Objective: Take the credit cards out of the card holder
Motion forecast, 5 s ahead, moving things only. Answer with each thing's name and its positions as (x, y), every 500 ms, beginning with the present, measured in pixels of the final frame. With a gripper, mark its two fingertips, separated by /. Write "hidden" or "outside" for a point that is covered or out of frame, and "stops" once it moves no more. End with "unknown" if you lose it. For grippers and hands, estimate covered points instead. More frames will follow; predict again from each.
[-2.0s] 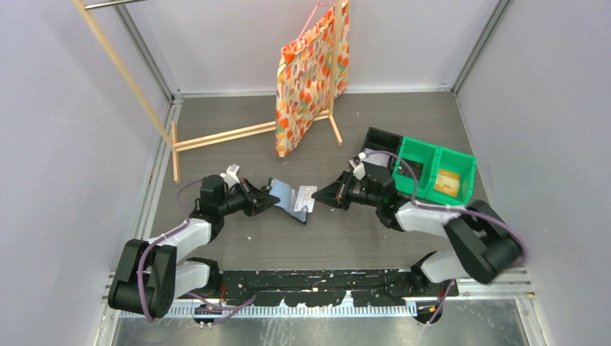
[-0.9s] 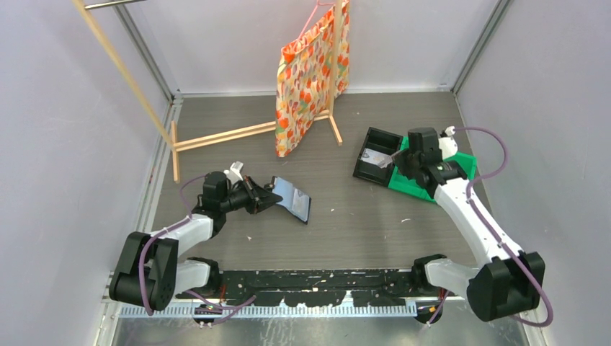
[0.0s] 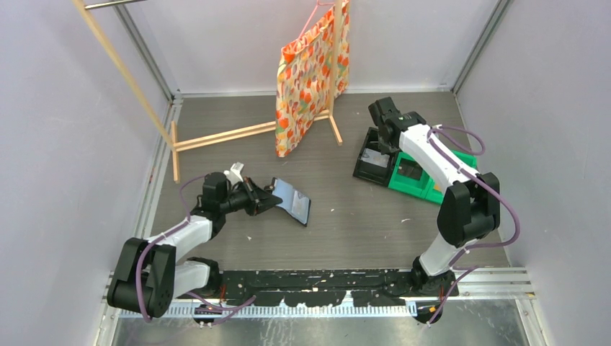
black card holder with blue sleeves: (291, 201) (290, 202) (292, 204) (293, 204) (294, 204) (295, 207) (288, 210) (285, 212) stops
white credit card: (300, 205) (299, 205) (301, 207) (301, 208) (302, 208) (302, 209) (298, 212) (294, 213) stops
robot's left gripper: (281, 200)/(281, 200) (281, 202)/(281, 201) (281, 203)/(281, 203) (281, 204)/(281, 204) (282, 204)/(282, 204) (282, 206)/(282, 206) (272, 217)/(275, 213) (254, 203)/(260, 198) (281, 208)/(286, 203) (282, 211)/(287, 207) (277, 213)/(283, 209)
robot's right gripper: (387, 143)/(387, 143) (384, 143)/(384, 143) (383, 149)/(383, 149) (381, 153)/(381, 155) (378, 152)/(378, 158) (371, 130)/(376, 141) (332, 179)/(341, 182) (305, 200)/(312, 201) (299, 207)/(305, 208) (300, 213)/(305, 215) (298, 213)/(302, 215)

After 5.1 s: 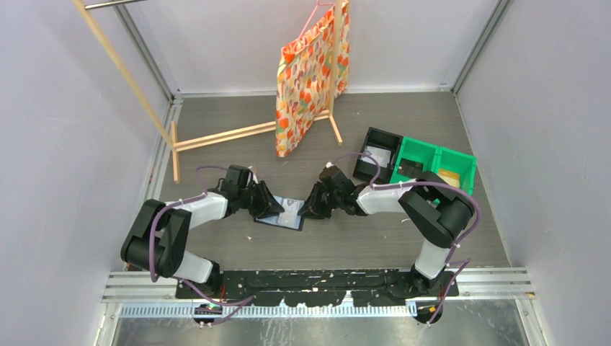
robot's right gripper: (299, 213)/(303, 215) (301, 212)/(305, 214) (305, 208)/(308, 209) (300, 210)/(303, 211) (299, 207)/(300, 207) (300, 200)/(301, 201) (300, 197)/(301, 197) (302, 200)/(302, 200) (303, 204)/(303, 204) (304, 206)/(305, 208) (304, 212)/(306, 214)

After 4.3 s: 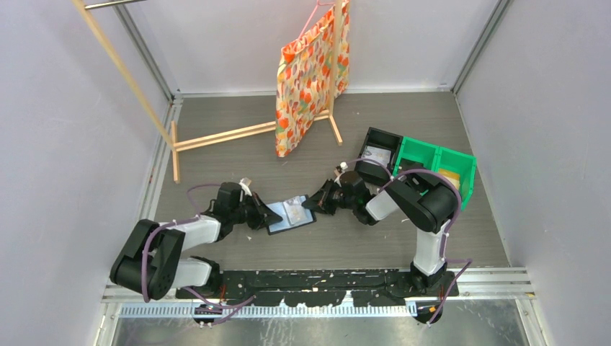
robot's right gripper: (303, 205)/(304, 205) (303, 209)/(305, 211) (304, 212)/(306, 214) (302, 210)/(304, 211) (308, 204)/(313, 207) (305, 212)/(311, 214) stops

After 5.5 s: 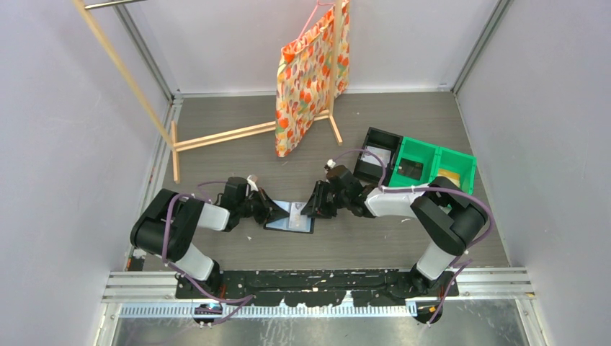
robot's left gripper: (288, 214)/(289, 214) (288, 214)/(289, 213) (288, 213)/(288, 213) (287, 211)/(287, 211) (286, 212)/(287, 210) (280, 207)/(287, 202) (279, 215)/(286, 208) (278, 216)/(286, 209) (280, 216)/(285, 213) (282, 217)/(282, 217) (278, 217)/(278, 217)

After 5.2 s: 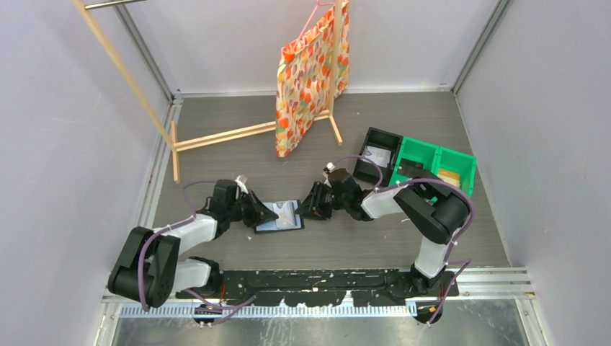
black card holder with blue sleeves: (279, 216) (278, 215) (280, 211) (282, 206) (282, 202) (281, 201) (281, 201) (285, 202) stops
white credit card: (284, 215) (284, 214) (285, 210) (287, 205) (287, 201) (286, 199) (285, 199) (281, 199) stops
robot's left gripper: (276, 216)/(276, 216) (275, 215)/(276, 215) (277, 210)/(277, 209) (280, 206)/(280, 205) (281, 201)/(281, 201) (278, 201)/(278, 200) (278, 201)/(278, 201) stops
robot's right gripper: (296, 212)/(301, 215) (296, 206)/(308, 213) (302, 201)/(310, 212) (296, 202)/(302, 213) (291, 201)/(293, 205) (291, 202)/(291, 203) (291, 201)/(292, 203) (294, 200)/(294, 201) (297, 200)/(297, 201) (296, 202)/(297, 203) (293, 204)/(293, 205)

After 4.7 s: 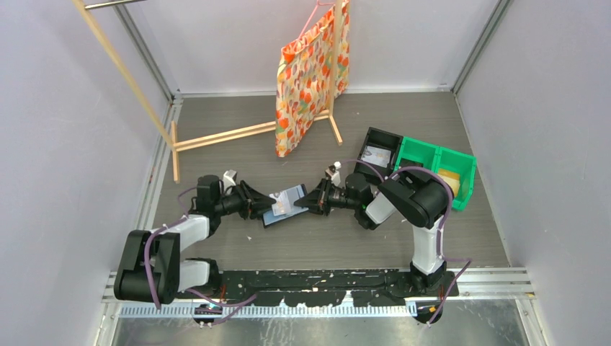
white credit card: (280, 204) (278, 202) (275, 203) (270, 202) (273, 191) (285, 188) (297, 187) (298, 187) (331, 170) (364, 153) hidden
robot's left gripper: (273, 205)/(275, 200) (274, 204)/(275, 201) (273, 201)/(273, 201) (266, 203)/(266, 203) (267, 188)/(268, 187) (286, 188)/(286, 188) (293, 185)/(293, 185) (293, 186)/(293, 186) (290, 189)/(293, 185) (270, 195)/(276, 190) (268, 197)/(274, 192)
robot's right gripper: (295, 204)/(295, 205) (292, 203)/(293, 204) (294, 204)/(294, 205) (298, 208)/(299, 209) (310, 203)/(326, 212) (321, 184)/(339, 189) (303, 182)/(306, 185) (301, 184)/(302, 186) (311, 182)/(311, 182) (370, 149)/(370, 149) (383, 135)/(383, 135)

